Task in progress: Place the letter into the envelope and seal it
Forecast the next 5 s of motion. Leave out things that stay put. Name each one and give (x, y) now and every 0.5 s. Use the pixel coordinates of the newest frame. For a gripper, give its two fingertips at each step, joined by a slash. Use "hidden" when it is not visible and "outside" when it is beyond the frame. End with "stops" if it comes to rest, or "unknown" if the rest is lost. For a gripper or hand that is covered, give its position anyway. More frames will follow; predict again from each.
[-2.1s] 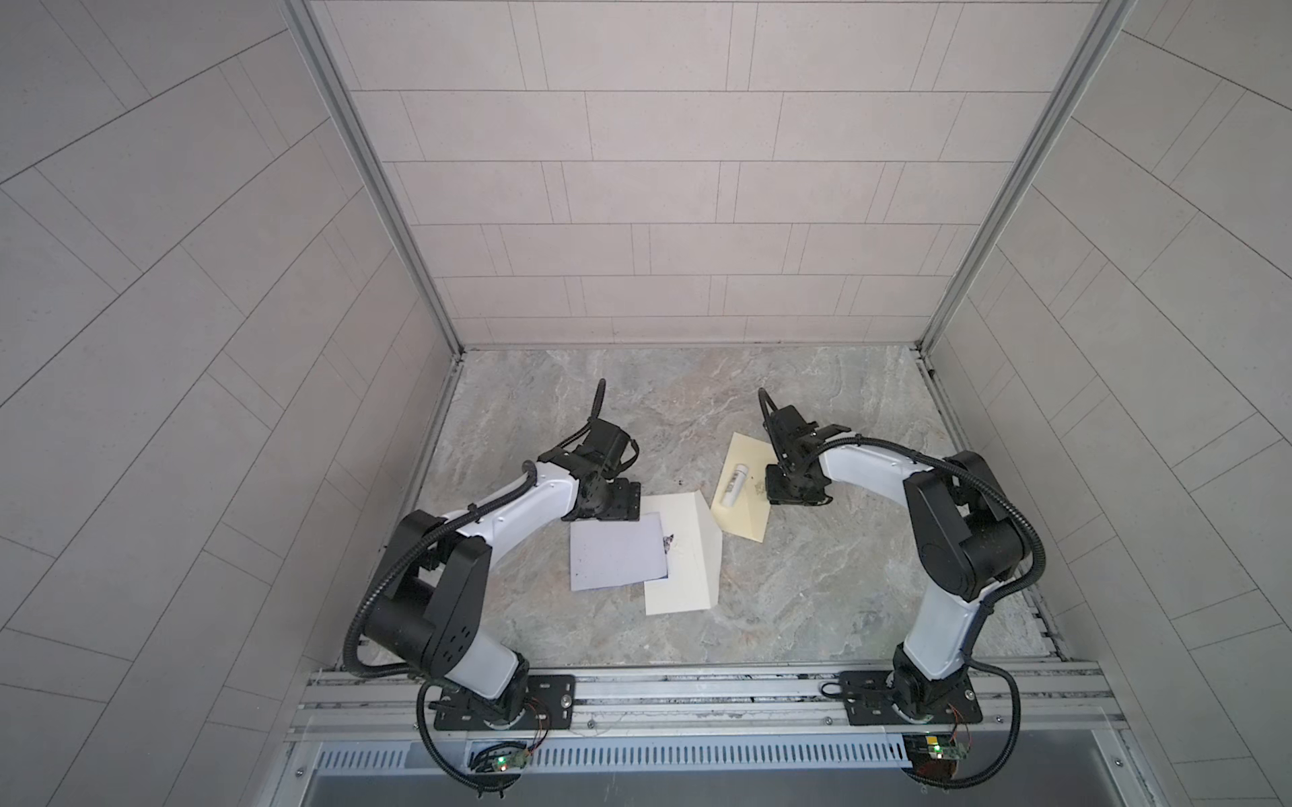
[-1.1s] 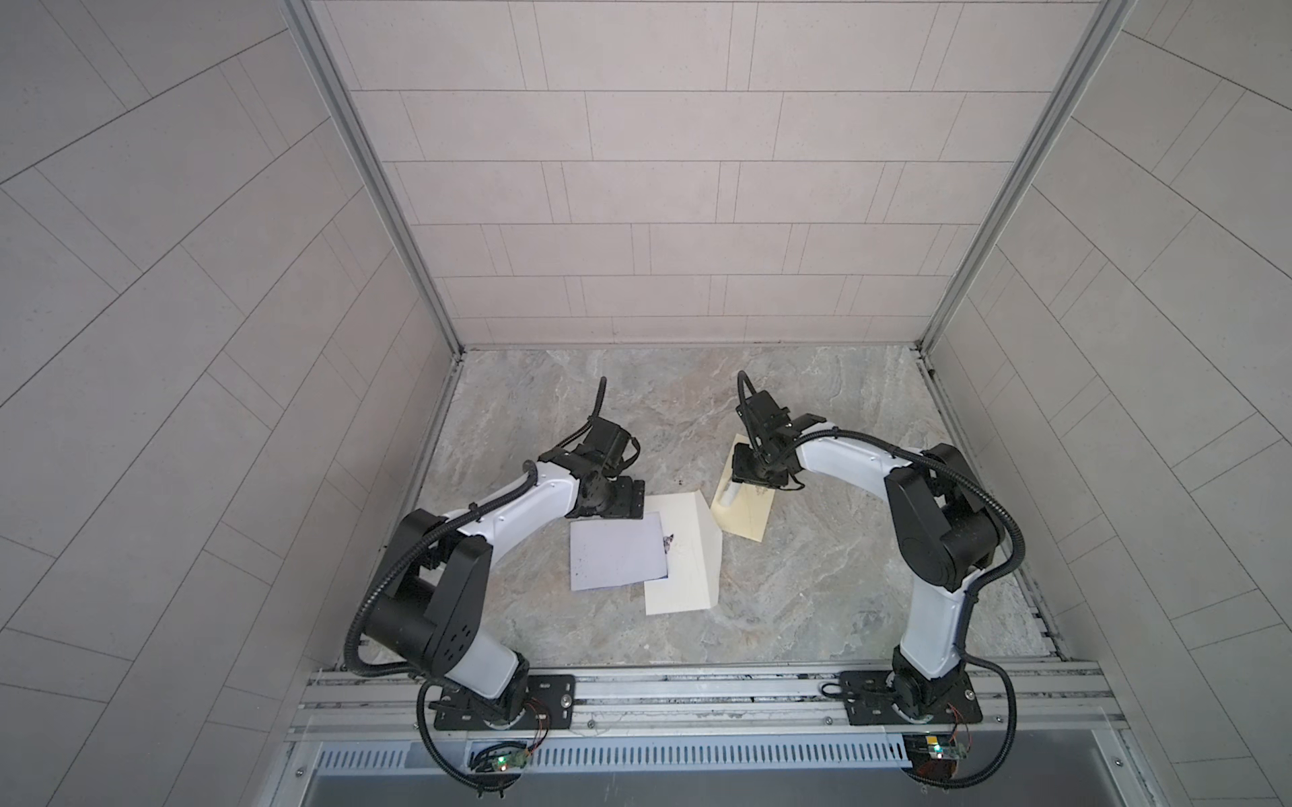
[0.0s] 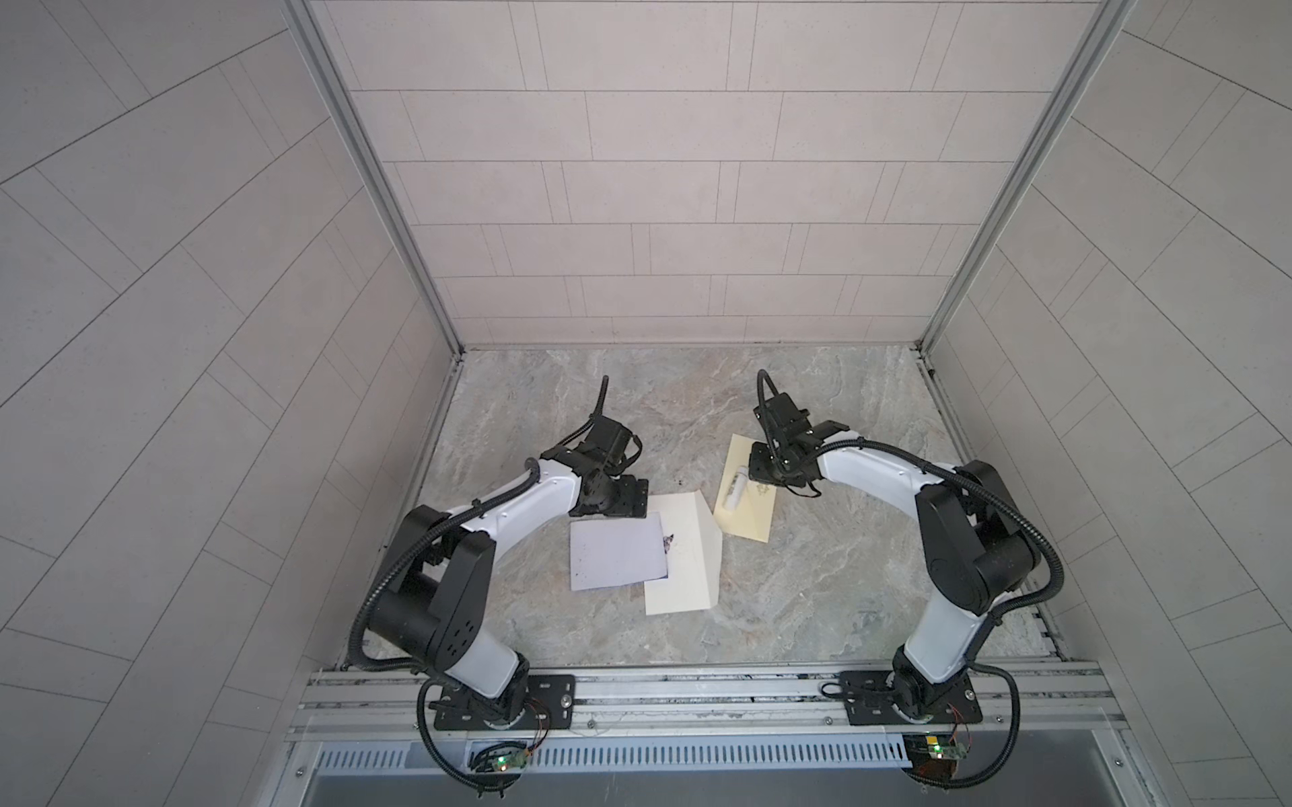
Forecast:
lavender paper letter: (618, 551) (618, 551) (618, 551) (618, 551) (618, 551) (622, 548) (635, 543) (645, 541) stops
cream envelope: (680, 553) (680, 553) (680, 553) (680, 553) (680, 553) (680, 553) (680, 551) (687, 543) (701, 533) stops
left gripper: (644, 516)/(646, 486) (644, 516)/(646, 486) (645, 516)/(647, 486) (641, 522)/(643, 492) (627, 537)/(628, 510) (624, 541)/(623, 522) (645, 531)/(641, 523) (660, 537)/(658, 529) (661, 537)/(659, 531) (651, 539)/(649, 532) (641, 540)/(639, 532)
right gripper: (749, 480)/(753, 458) (739, 486)/(743, 466) (739, 482)/(742, 460) (729, 490)/(730, 468) (688, 531)/(686, 517) (659, 559)/(655, 549) (659, 557)/(655, 549) (668, 547)/(663, 539) (681, 533)/(675, 526) (672, 536)/(667, 529) (663, 538)/(658, 532)

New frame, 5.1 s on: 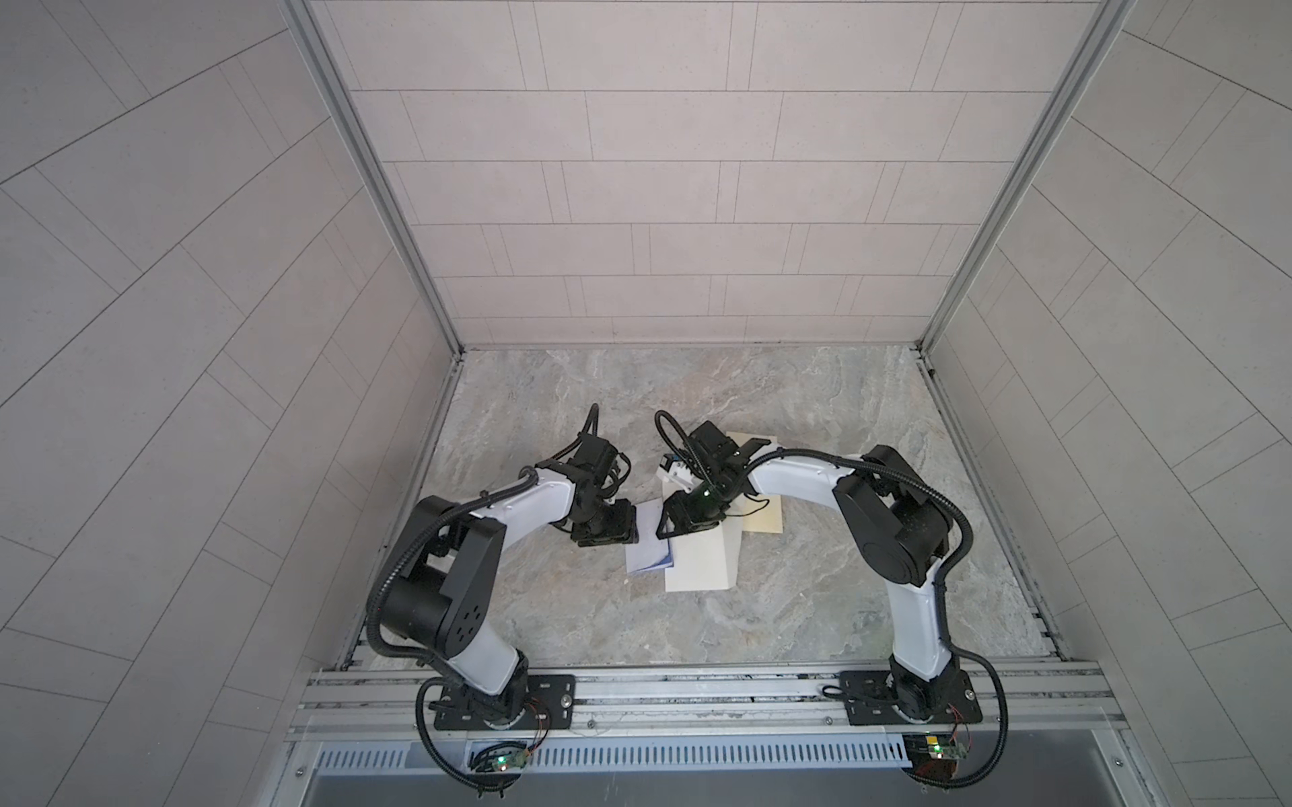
lavender paper letter: (648, 537) (646, 536) (651, 514) (666, 472) (666, 459) (665, 443) (669, 434) (672, 436) (676, 437) (678, 452) (717, 502)
left gripper: (638, 541)/(636, 533) (646, 538)/(644, 530) (651, 515)/(649, 509) (659, 477)/(657, 471) (669, 476)/(669, 472) (667, 464)/(667, 460) (671, 456)/(669, 450) (674, 458)/(672, 452) (676, 459)/(676, 455) (674, 472)/(674, 466) (668, 530)/(674, 519)
right gripper: (660, 539)/(656, 533) (658, 535)/(654, 530) (666, 514)/(663, 510) (682, 477)/(680, 470) (682, 470)/(680, 464) (678, 466)/(678, 461) (680, 455)/(680, 449) (690, 448)/(690, 442) (679, 458)/(679, 452) (686, 460)/(686, 454) (727, 509)/(725, 501)

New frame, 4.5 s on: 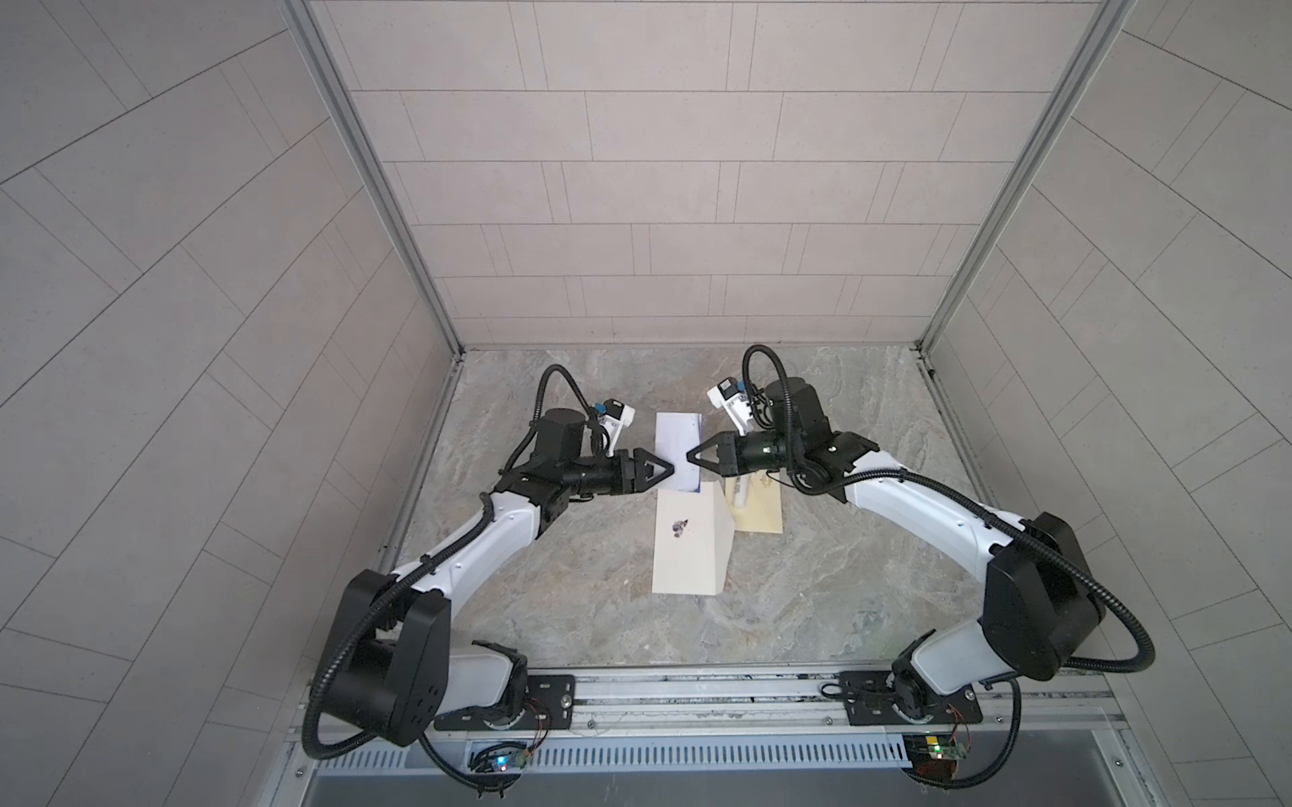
lavender paper letter: (678, 452) (717, 502) (734, 534) (721, 537) (704, 530) (697, 527) (698, 527) (696, 525) (693, 521) stops
left gripper: (674, 472)/(674, 466) (668, 530)/(674, 519) (667, 554)/(675, 542) (670, 551)/(678, 540) (664, 544)/(672, 533) (653, 536)/(661, 524) (654, 535)/(664, 523) (654, 532)/(664, 519) (655, 527)/(666, 513) stops
right gripper: (686, 460)/(686, 454) (727, 509)/(725, 501) (744, 539)/(742, 531) (730, 542)/(728, 534) (705, 537)/(702, 529) (696, 532)/(694, 523) (711, 525)/(707, 515) (709, 527)/(705, 517) (703, 521)/(699, 510) (706, 512)/(702, 500) (702, 505)/(697, 494)

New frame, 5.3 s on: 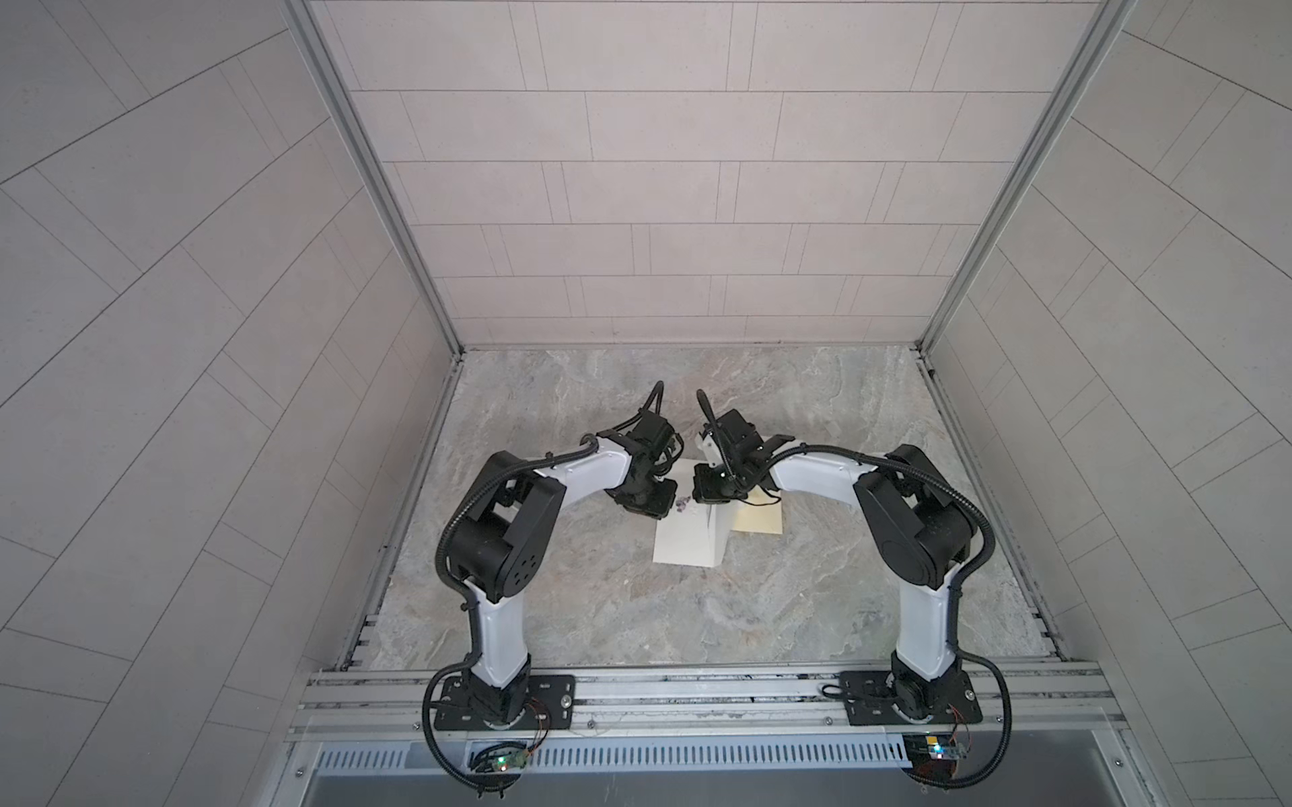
white glue stick: hidden hidden hidden hidden (745, 486) (745, 486) (745, 486) (743, 484) (735, 476) (727, 464) (718, 452)
left gripper: (662, 518)/(672, 504) (664, 518)/(674, 504) (665, 518)/(675, 504) (666, 518)/(676, 504) (662, 516)/(672, 500) (661, 512)/(671, 496) (666, 507)/(676, 489) (674, 503)/(683, 482) (683, 500)/(690, 482) (698, 490)/(704, 477) (714, 480)/(717, 472)
right gripper: (697, 502)/(692, 492) (701, 504)/(697, 493) (706, 505)/(702, 494) (705, 504)/(701, 492) (690, 496)/(688, 487) (689, 487)/(684, 476) (710, 483)/(703, 469) (731, 483)/(726, 471) (726, 477)/(721, 467) (720, 464)/(716, 455) (713, 451)/(711, 443)

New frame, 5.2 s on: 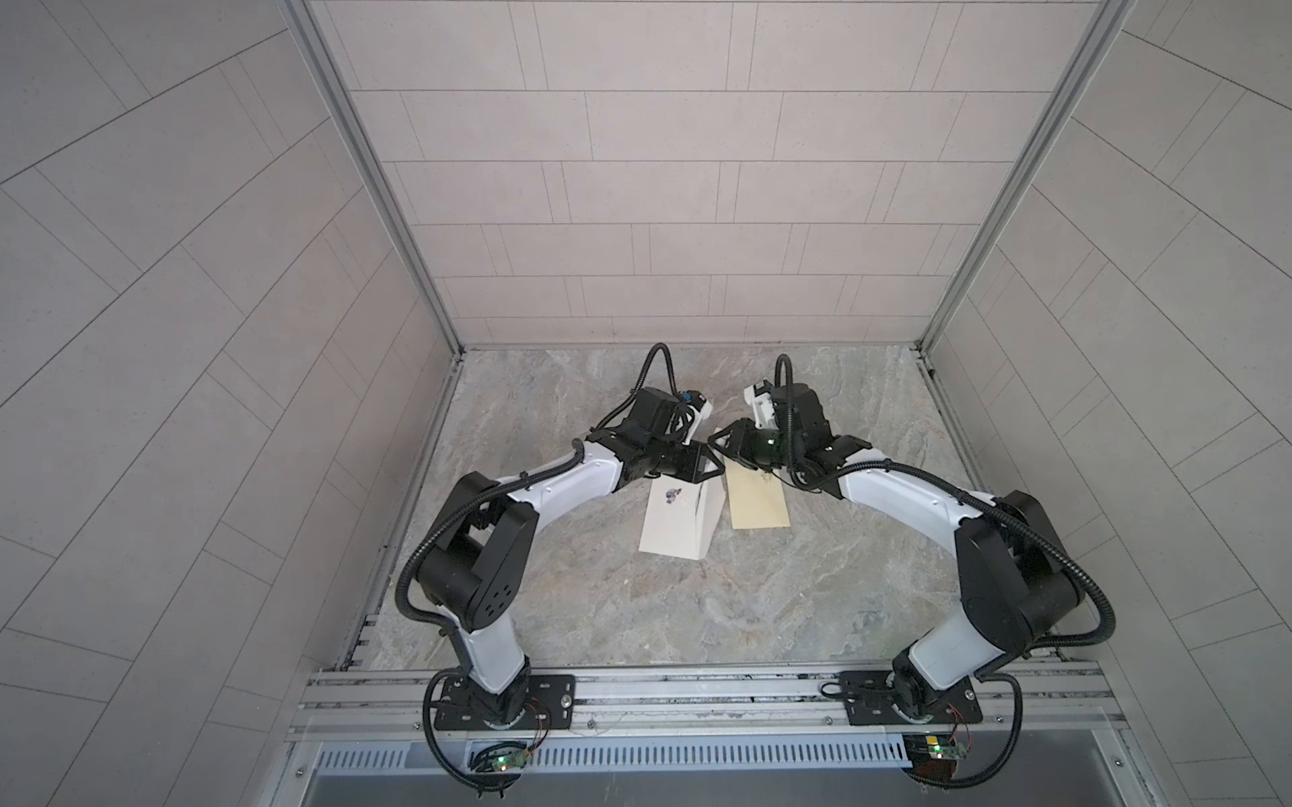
white glue stick: (715, 448) (718, 454) (715, 472) (715, 474) (714, 478) (711, 494) hidden hidden hidden hidden hidden
left gripper: (721, 476)/(723, 470) (716, 487)/(720, 481) (715, 499)/(719, 491) (715, 501)/(719, 493) (713, 499)/(717, 492) (689, 484)/(690, 475) (645, 486)/(642, 474) (653, 496)/(650, 486) (658, 502)/(656, 492) (662, 507)/(662, 496) (666, 507)/(666, 498)
right gripper: (711, 446)/(709, 438) (719, 447)/(717, 439) (712, 470)/(708, 462) (711, 471)/(707, 463) (710, 471)/(706, 462) (702, 488)/(697, 478) (677, 512)/(669, 500) (678, 512)/(670, 500) (684, 514)/(675, 501) (692, 516)/(682, 502) (695, 517)/(685, 502)

